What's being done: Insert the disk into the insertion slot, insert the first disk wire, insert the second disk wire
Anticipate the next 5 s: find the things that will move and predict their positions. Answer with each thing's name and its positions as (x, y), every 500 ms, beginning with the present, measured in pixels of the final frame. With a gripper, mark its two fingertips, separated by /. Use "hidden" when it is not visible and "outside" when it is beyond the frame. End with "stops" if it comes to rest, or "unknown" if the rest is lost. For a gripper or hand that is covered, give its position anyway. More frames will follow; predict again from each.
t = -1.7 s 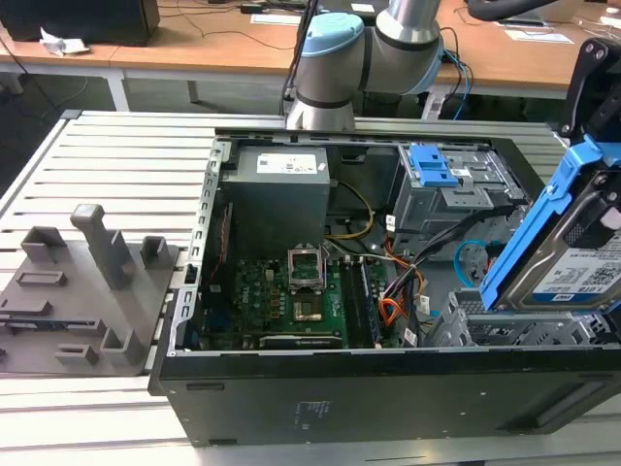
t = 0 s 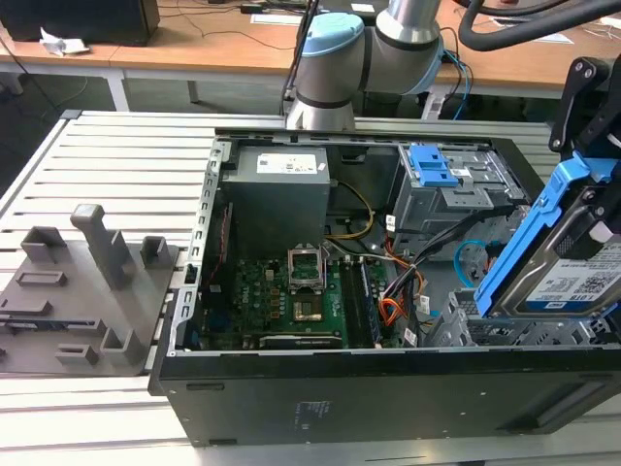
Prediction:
hard disk in blue caddy: (559, 244) (556, 248) (552, 252) (549, 256) (546, 253) (544, 248) (542, 244) stops
gripper: (546, 223)/(564, 251) (544, 225)/(562, 253) (541, 229)/(559, 257) (537, 235)/(554, 263) (536, 238)/(553, 265) (536, 238)/(552, 265) (531, 230)/(546, 256) (524, 223)/(539, 249) (522, 227)/(536, 253) (520, 230)/(534, 256) (519, 234)/(533, 259)

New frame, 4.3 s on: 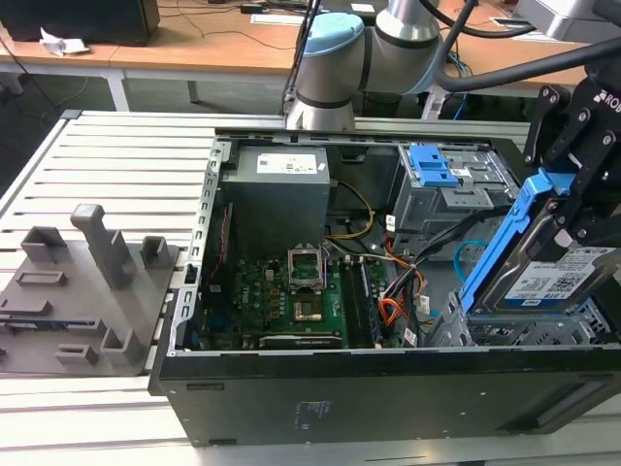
hard disk in blue caddy: (537, 248) (538, 246) (539, 245) (541, 244) (540, 246) (535, 251) (528, 261) (526, 265) (515, 288) (498, 325) (498, 325)
gripper: (521, 229)/(535, 254) (518, 235)/(532, 260) (523, 228)/(538, 253) (532, 225)/(548, 250) (527, 226)/(542, 251) (522, 231)/(537, 256) (514, 243)/(528, 267) (511, 247)/(524, 272) stops

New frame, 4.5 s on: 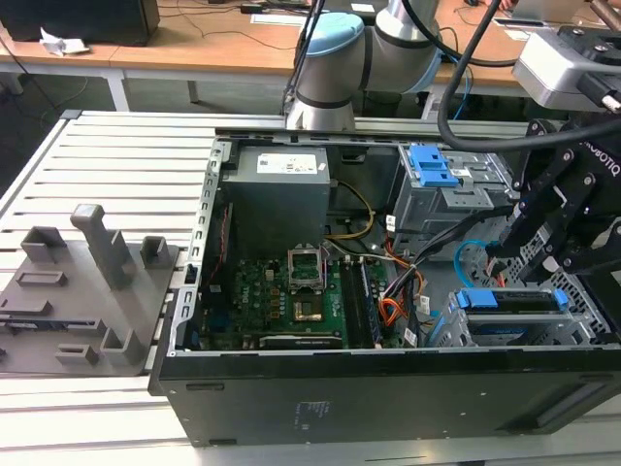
gripper: (509, 244)/(526, 276) (510, 245)/(526, 275) (517, 260)/(517, 261) (517, 260)/(517, 261) (517, 260)/(517, 261) (523, 260)/(523, 261) (518, 269)/(518, 269) (516, 283)/(517, 284) (517, 293)/(517, 294) stops

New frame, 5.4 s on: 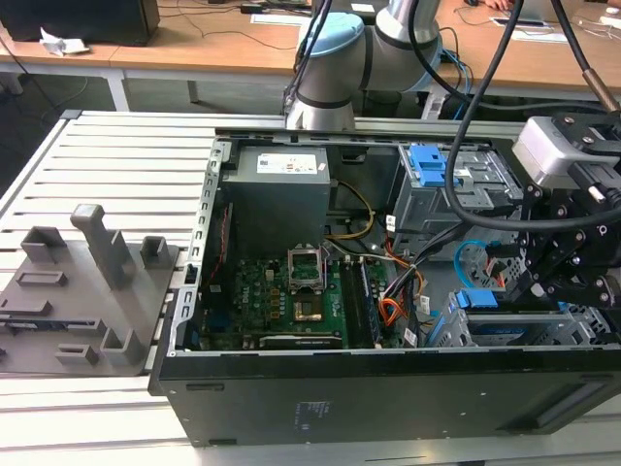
gripper: (516, 296)/(516, 296) (515, 294)/(517, 298) (513, 290)/(520, 303) (515, 290)/(521, 302) (517, 284)/(524, 297) (511, 271)/(517, 283) (510, 259)/(516, 270) (511, 245)/(517, 255) (507, 239)/(513, 249) (504, 243)/(510, 253) (503, 244)/(509, 254)

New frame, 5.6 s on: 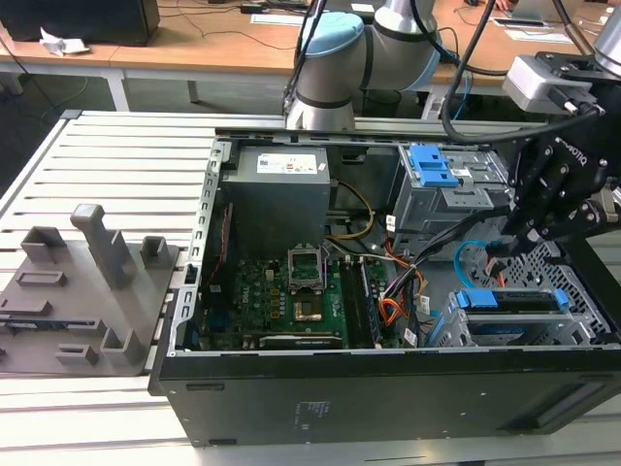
red disk power wire with black connector: (496, 269) (496, 269) (495, 269) (495, 269) (495, 269) (497, 270) (499, 270) (502, 271) (505, 273) (510, 277) (512, 279)
gripper: (505, 236)/(514, 252) (502, 236)/(511, 252) (498, 243)/(507, 258) (499, 245)/(505, 256) (501, 248)/(503, 253) (506, 248)/(509, 253) (511, 252)/(513, 256) (515, 259)/(517, 264) (518, 265)/(520, 270) (522, 273)/(525, 278) (526, 282)/(529, 287)

